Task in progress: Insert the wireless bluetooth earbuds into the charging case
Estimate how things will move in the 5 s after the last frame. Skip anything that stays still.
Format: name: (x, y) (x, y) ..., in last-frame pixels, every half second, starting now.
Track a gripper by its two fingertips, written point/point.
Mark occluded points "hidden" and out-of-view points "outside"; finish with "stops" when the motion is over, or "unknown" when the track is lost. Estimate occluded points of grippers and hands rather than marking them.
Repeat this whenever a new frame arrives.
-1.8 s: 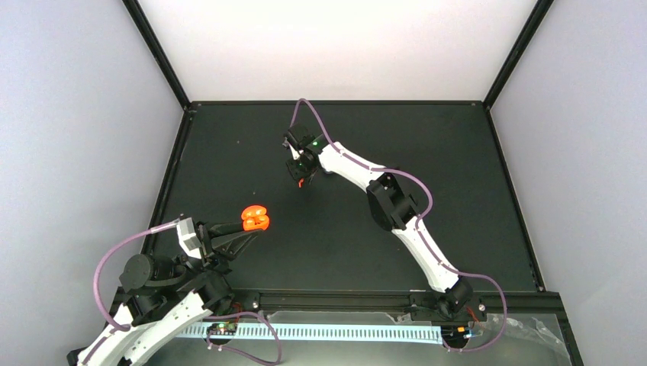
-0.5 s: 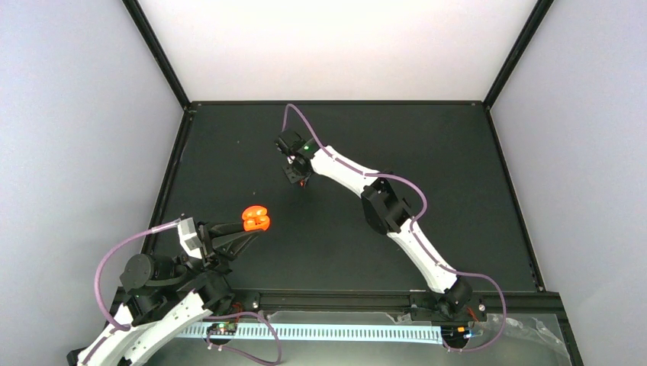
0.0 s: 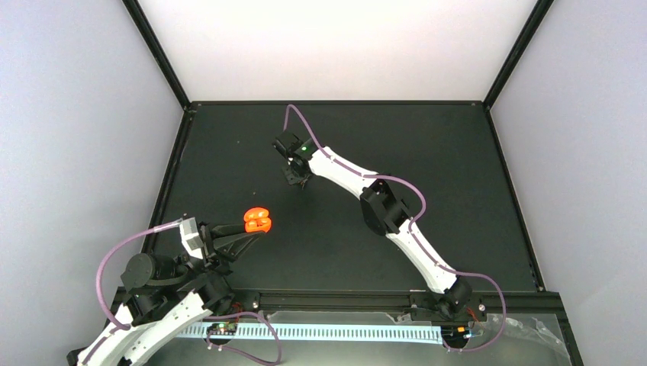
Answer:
orange earbud: (302, 184) (302, 184) (302, 184) hidden hidden (321, 214) stops
right gripper: (300, 186)/(305, 184) (300, 187)/(304, 185) (300, 187)/(304, 185) (304, 193)/(308, 191) (310, 204)/(314, 201) (317, 213)/(321, 210) (319, 216)/(325, 213) (319, 215)/(325, 212) (319, 215)/(325, 212) (319, 216)/(325, 213) (323, 219)/(329, 216)

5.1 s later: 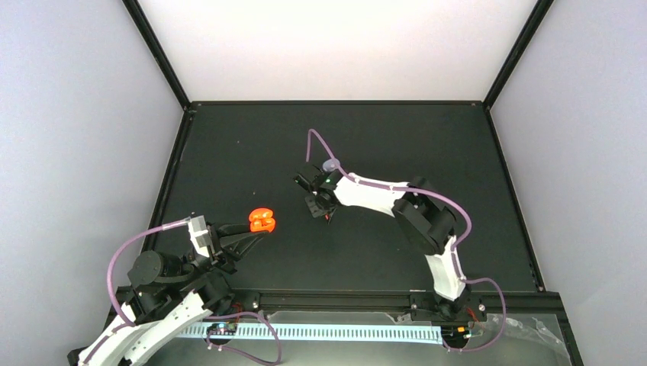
orange charging case: (262, 220) (263, 213) (277, 202) (288, 200) (277, 206) (279, 212) (278, 212) (277, 210) (276, 209) stops
orange earbud: (327, 216) hidden (343, 167) (316, 185) (281, 208) stops
left gripper: (263, 222)/(267, 232) (265, 216)/(269, 225) (280, 204)/(284, 214) (292, 203)/(295, 213) (280, 209)/(284, 219) (284, 215)/(288, 225) (284, 216)/(287, 226) (282, 213)/(285, 224) (281, 212)/(284, 222) stops
right gripper: (325, 219)/(331, 216) (330, 186)/(334, 192) (341, 164)/(344, 173) (316, 181)/(314, 192) (282, 204)/(280, 214) (279, 205)/(277, 214) (279, 203)/(277, 213) (280, 201)/(278, 211) stops

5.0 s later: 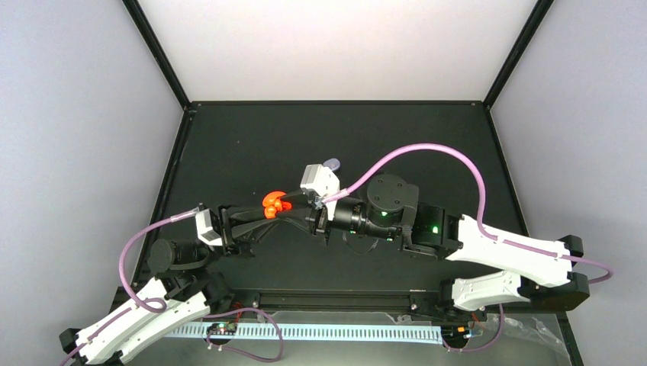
orange charging case: (276, 204) (278, 204) (278, 206) (283, 215) (285, 222) (285, 225) (285, 225) (284, 226) (282, 226) (282, 227) (280, 232)
orange earbud: (280, 206) (283, 206) (284, 208) (289, 217) (290, 225) (290, 230) (290, 231) (290, 231) (288, 231) (288, 233) (286, 237)
left gripper: (279, 208)/(282, 218) (280, 206)/(283, 216) (282, 208)/(286, 218) (287, 218)/(290, 228) (289, 225)/(291, 235) (289, 228)/(291, 239) (289, 228)/(291, 240) (288, 229)/(290, 240) (286, 230)/(288, 241) (286, 230)/(288, 242) (285, 235)/(287, 246)
right gripper: (281, 198)/(278, 214) (292, 186)/(285, 213) (312, 170)/(295, 208) (316, 173)/(297, 216) (314, 175)/(295, 222) (284, 217)/(281, 223) (283, 220)/(280, 224) (284, 220)/(280, 224) (286, 218)/(283, 222) (289, 217)/(286, 221) (293, 208)/(290, 212)

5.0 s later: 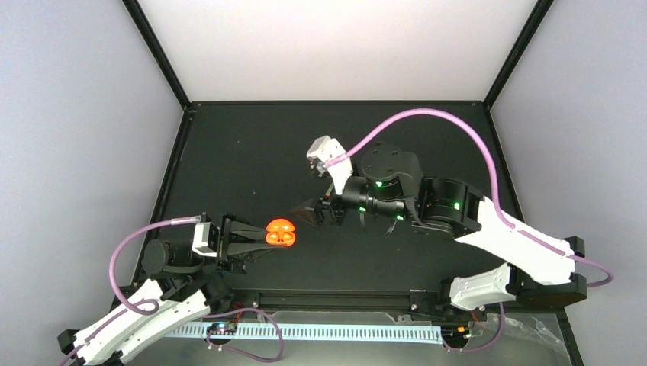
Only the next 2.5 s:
orange charging case: (280, 233) (284, 230) (311, 202) (315, 208) stops
left gripper: (285, 236)/(287, 247) (289, 229)/(291, 240) (312, 201)/(316, 209) (316, 203)/(318, 213) (315, 198)/(317, 213) (305, 197)/(307, 217)
right gripper: (293, 207)/(290, 211) (297, 211)/(294, 215) (335, 197)/(333, 202) (347, 220)/(344, 225) (354, 218)/(351, 222) (356, 214)/(353, 218)

